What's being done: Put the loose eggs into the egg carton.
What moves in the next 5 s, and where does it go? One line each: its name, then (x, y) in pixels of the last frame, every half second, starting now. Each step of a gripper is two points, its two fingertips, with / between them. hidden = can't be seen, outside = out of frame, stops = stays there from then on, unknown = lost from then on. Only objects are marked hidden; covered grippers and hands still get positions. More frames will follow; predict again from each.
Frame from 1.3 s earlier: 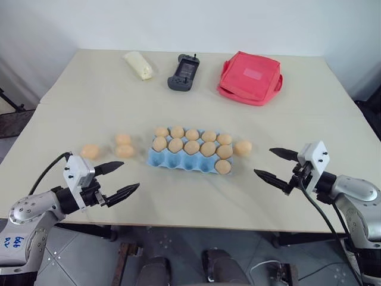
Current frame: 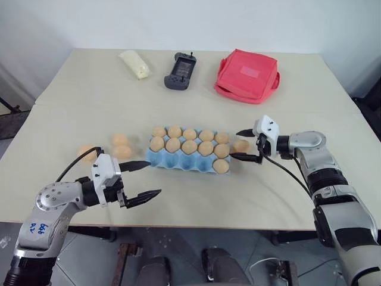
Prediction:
brown egg: (241, 147) (242, 145) (206, 153) (204, 163) (208, 163) (208, 163) stops
brown egg: (122, 152) (120, 153) (122, 151) (120, 153) (126, 150) (126, 150) (128, 155) (160, 156) (186, 158) (190, 159) (192, 159)
brown egg: (88, 153) (86, 153) (88, 152) (86, 153) (92, 150) hidden (93, 149) stops
left gripper: (151, 163)/(161, 190) (139, 168)/(152, 193) (131, 172)/(145, 194) (106, 173)/(123, 194) (88, 166)/(110, 179) (110, 147)/(133, 156) (121, 150)/(139, 156) (155, 151)/(169, 160) (179, 145)/(190, 164) (135, 153)/(151, 170) (83, 156)/(108, 167)
right gripper: (236, 134)/(229, 155) (233, 140)/(232, 153) (198, 145)/(196, 160) (216, 139)/(213, 167) (230, 151)/(226, 179) (227, 156)/(223, 184) (226, 158)/(221, 186) (240, 163)/(232, 189) (251, 164)/(240, 189) (243, 159)/(233, 185) (231, 152)/(224, 180)

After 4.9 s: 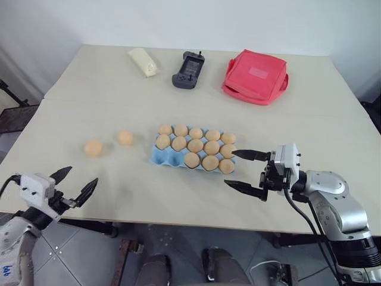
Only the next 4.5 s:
brown egg: (125, 138) (127, 137) (132, 137) (150, 145) (171, 154) (177, 157) (179, 157) (178, 157) stops
brown egg: (93, 148) hidden (96, 147) (95, 147) (95, 148) (95, 147) (97, 146) (112, 145) (136, 144) (161, 143)
left gripper: (73, 167)/(98, 178) (109, 126)/(133, 134) (124, 131)/(144, 134) (142, 135)/(158, 146) (161, 137)/(174, 157) (102, 168)/(120, 186) (64, 163)/(90, 172) (87, 148)/(110, 154) (128, 141)/(143, 150) (169, 135)/(176, 145)
right gripper: (231, 153)/(224, 181) (230, 153)/(222, 181) (229, 155)/(220, 182) (233, 154)/(223, 181) (238, 154)/(227, 180) (237, 155)/(228, 182) (231, 153)/(224, 182) (227, 153)/(220, 182) (225, 156)/(218, 184) (224, 158)/(216, 186)

